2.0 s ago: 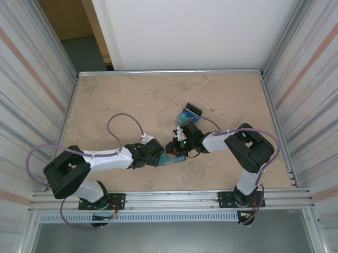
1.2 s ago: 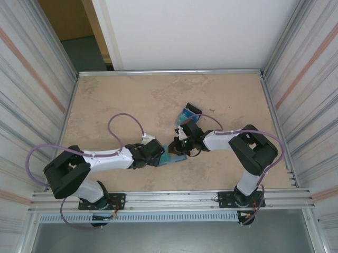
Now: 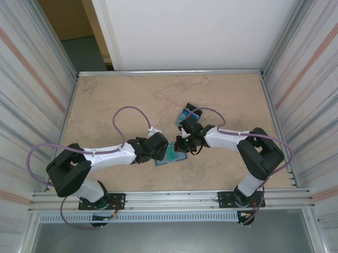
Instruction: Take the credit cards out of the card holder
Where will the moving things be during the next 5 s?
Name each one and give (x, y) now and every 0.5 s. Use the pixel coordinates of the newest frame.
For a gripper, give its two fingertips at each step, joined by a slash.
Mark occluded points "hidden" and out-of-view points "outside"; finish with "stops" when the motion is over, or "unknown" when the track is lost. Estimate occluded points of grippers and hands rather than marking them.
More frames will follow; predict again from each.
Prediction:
blue card holder: (170, 154) (170, 154) (170, 154) (171, 153) (172, 153) (174, 151) (174, 151) (176, 151) (179, 149) stops
teal credit card: (170, 153) (170, 152) (170, 152) (170, 152) (174, 148) (180, 141) (184, 136) (185, 134) (188, 132) (196, 129) (195, 120)
robot's left gripper: (143, 142)/(161, 148) (147, 143)/(164, 150) (148, 143)/(165, 150) (148, 143)/(165, 150) (145, 138)/(164, 144) (139, 141)/(158, 145) (140, 145)/(158, 150) (144, 143)/(162, 148) (146, 140)/(163, 146) (140, 131)/(159, 134) (127, 129)/(146, 130)
robot's right gripper: (174, 150)/(174, 150) (173, 149)/(173, 149) (170, 149)/(172, 149) (172, 149)/(172, 149) (176, 146)/(176, 146) (180, 140)/(181, 140) (185, 135)/(185, 135) (186, 134)/(186, 134) (190, 131)/(190, 131) (197, 127)/(197, 127) (194, 117)/(194, 117)

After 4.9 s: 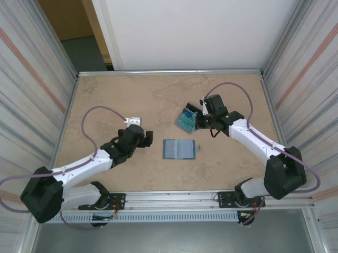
teal credit card: (196, 121) (188, 115) (187, 118) (186, 120) (185, 121) (185, 121) stops
robot's left gripper: (129, 130)/(148, 131) (125, 129)/(144, 130) (124, 129)/(143, 130) (124, 130)/(143, 132) (123, 130)/(142, 131) (123, 130)/(142, 131) (123, 130)/(142, 131) (123, 130)/(142, 131) (123, 130)/(142, 131) (122, 129)/(141, 130) (120, 129)/(139, 130)
robot's right gripper: (197, 120)/(197, 120) (189, 113)/(189, 113) (187, 114)/(187, 114) (188, 116)/(188, 116) (188, 117)/(188, 116) (187, 118)/(187, 118) (186, 119)/(186, 118) (185, 119)/(186, 118) (185, 117)/(187, 115) (194, 113)/(199, 110) (206, 118)/(226, 113)

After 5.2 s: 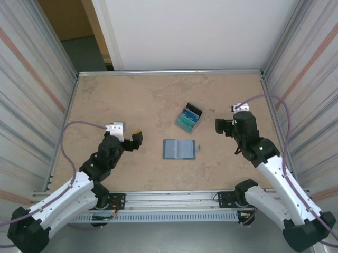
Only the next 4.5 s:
robot's left gripper: (118, 129)/(137, 130) (110, 124)/(131, 125) (93, 123)/(113, 119) (93, 121)/(112, 119) (107, 119)/(125, 121) (103, 116)/(121, 117) stops
robot's right gripper: (220, 119)/(242, 118) (239, 121)/(259, 129) (238, 119)/(258, 127) (239, 120)/(258, 128) (241, 119)/(259, 128) (238, 120)/(256, 126) (234, 116)/(251, 122) (227, 116)/(244, 118) (225, 116)/(241, 118) (223, 117)/(239, 118)

